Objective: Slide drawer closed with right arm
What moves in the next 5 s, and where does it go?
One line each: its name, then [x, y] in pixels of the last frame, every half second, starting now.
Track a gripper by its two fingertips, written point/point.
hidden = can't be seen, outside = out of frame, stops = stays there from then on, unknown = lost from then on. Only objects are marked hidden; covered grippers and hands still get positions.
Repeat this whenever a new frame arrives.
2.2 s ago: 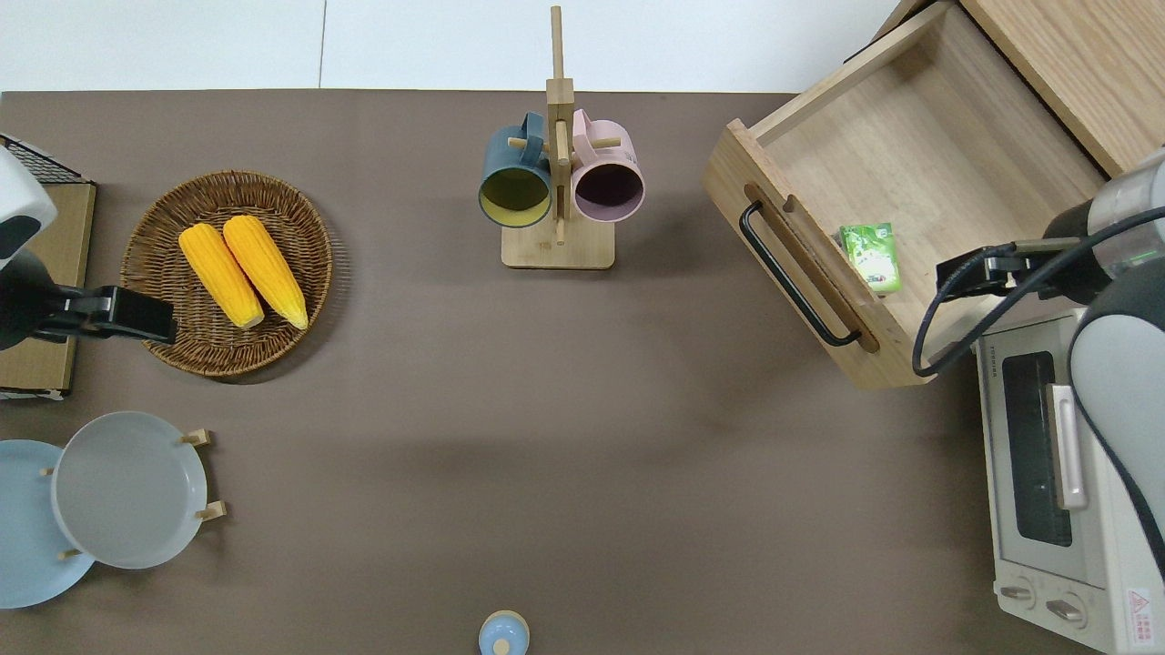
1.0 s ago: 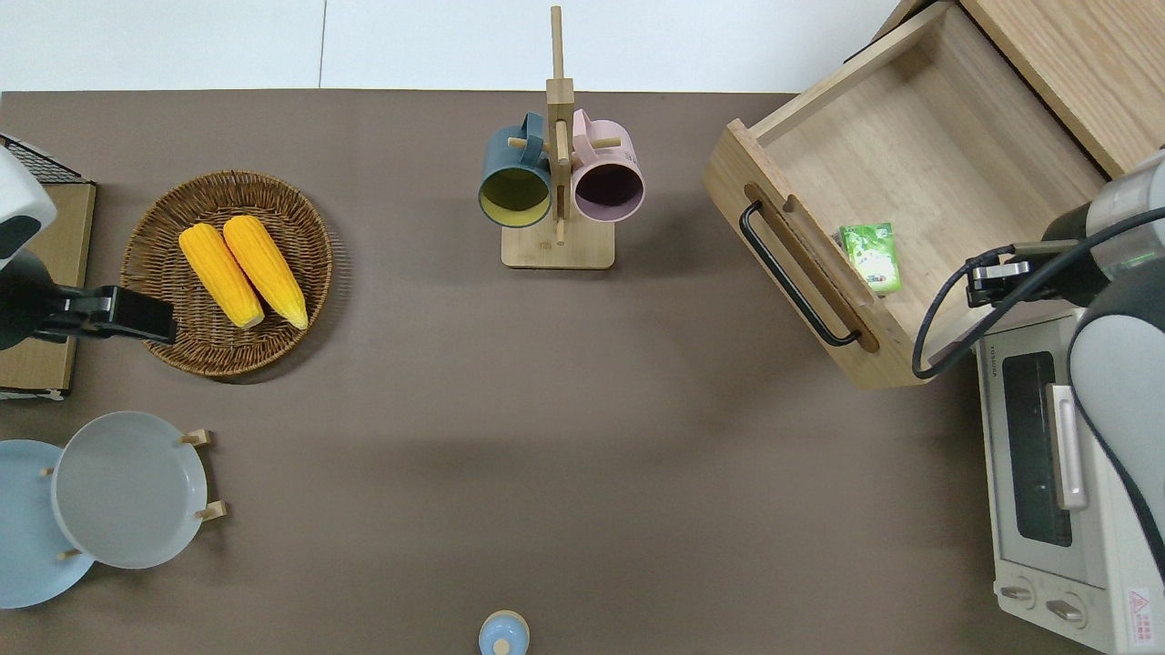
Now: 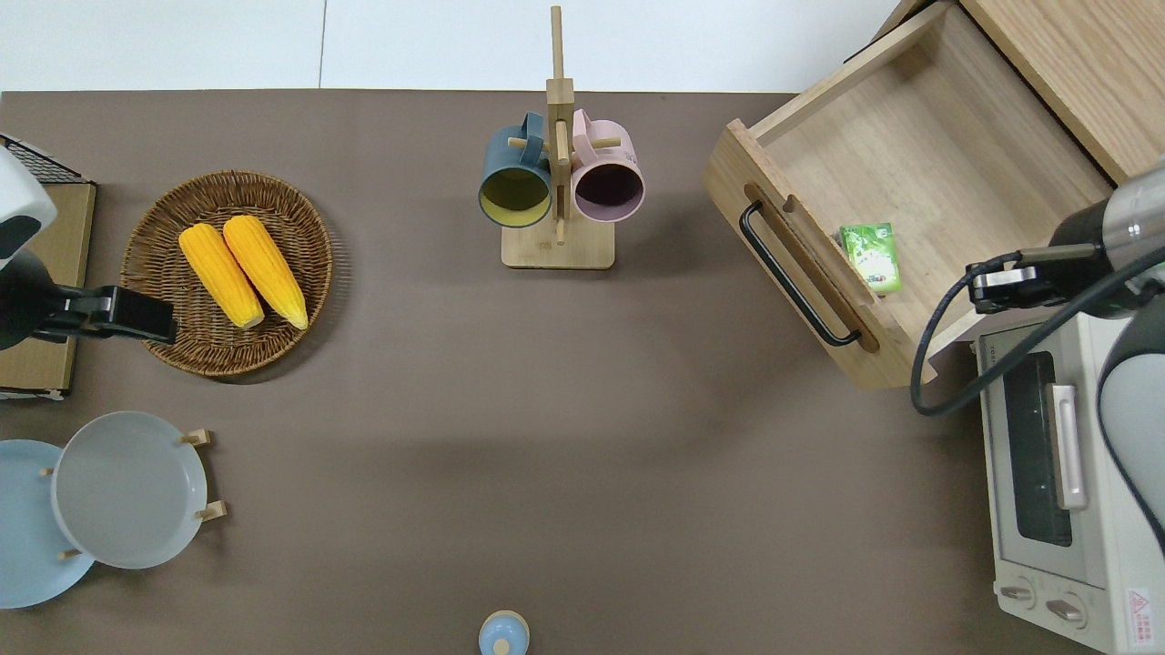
wooden drawer with black handle: [903, 200] [903, 200] [903, 200] [903, 200] [903, 200] [903, 200] [907, 197] [926, 183] [952, 164] [973, 147] [998, 125]
right gripper: [992, 282]/[996, 304] [895, 303]/[898, 324] [805, 321]/[809, 341] [769, 311]/[779, 329] [763, 282]/[776, 298] [779, 268]/[792, 285] [805, 253]/[818, 269] [840, 231]/[852, 248] [884, 202]/[897, 219] [924, 176]/[937, 193] [974, 145]/[987, 161]

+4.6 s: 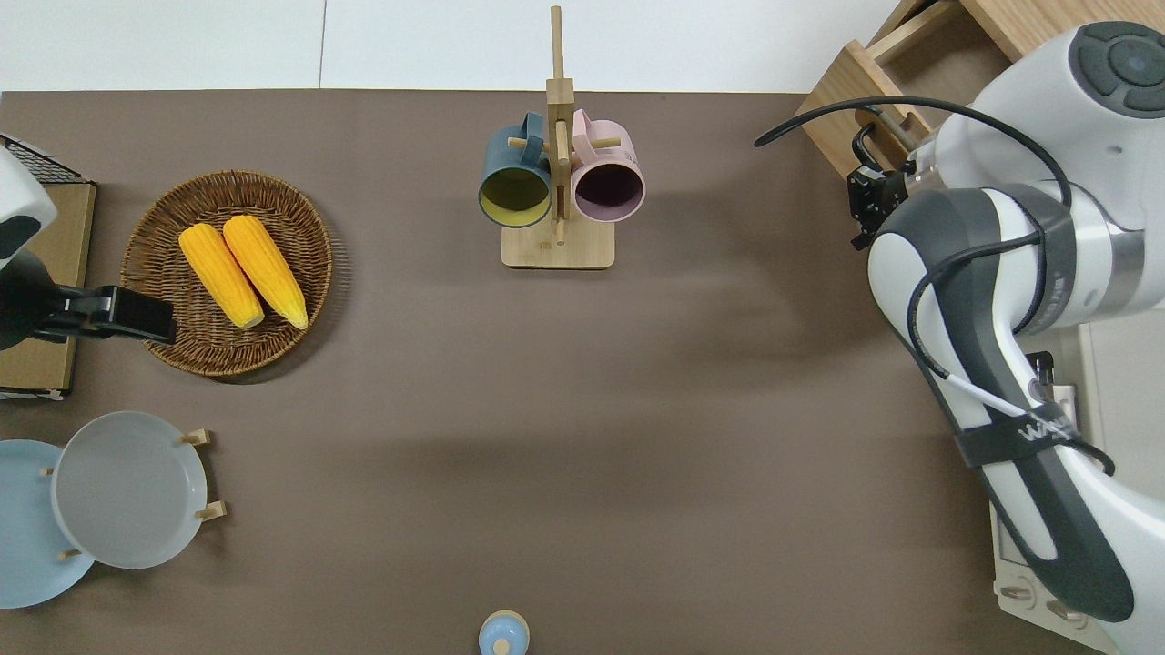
wooden drawer with black handle: [978, 144] [1002, 121] [1010, 113] stops
right gripper: [932, 171]/[945, 187] [982, 139]/[995, 156] [997, 129]/[1010, 146] [1002, 126]/[1015, 143] [1003, 125]/[1016, 141] [973, 135]/[985, 151] [930, 159]/[942, 176] [927, 202]/[935, 221] [941, 240]/[946, 262] [926, 256]/[930, 279] [914, 257]/[918, 280]

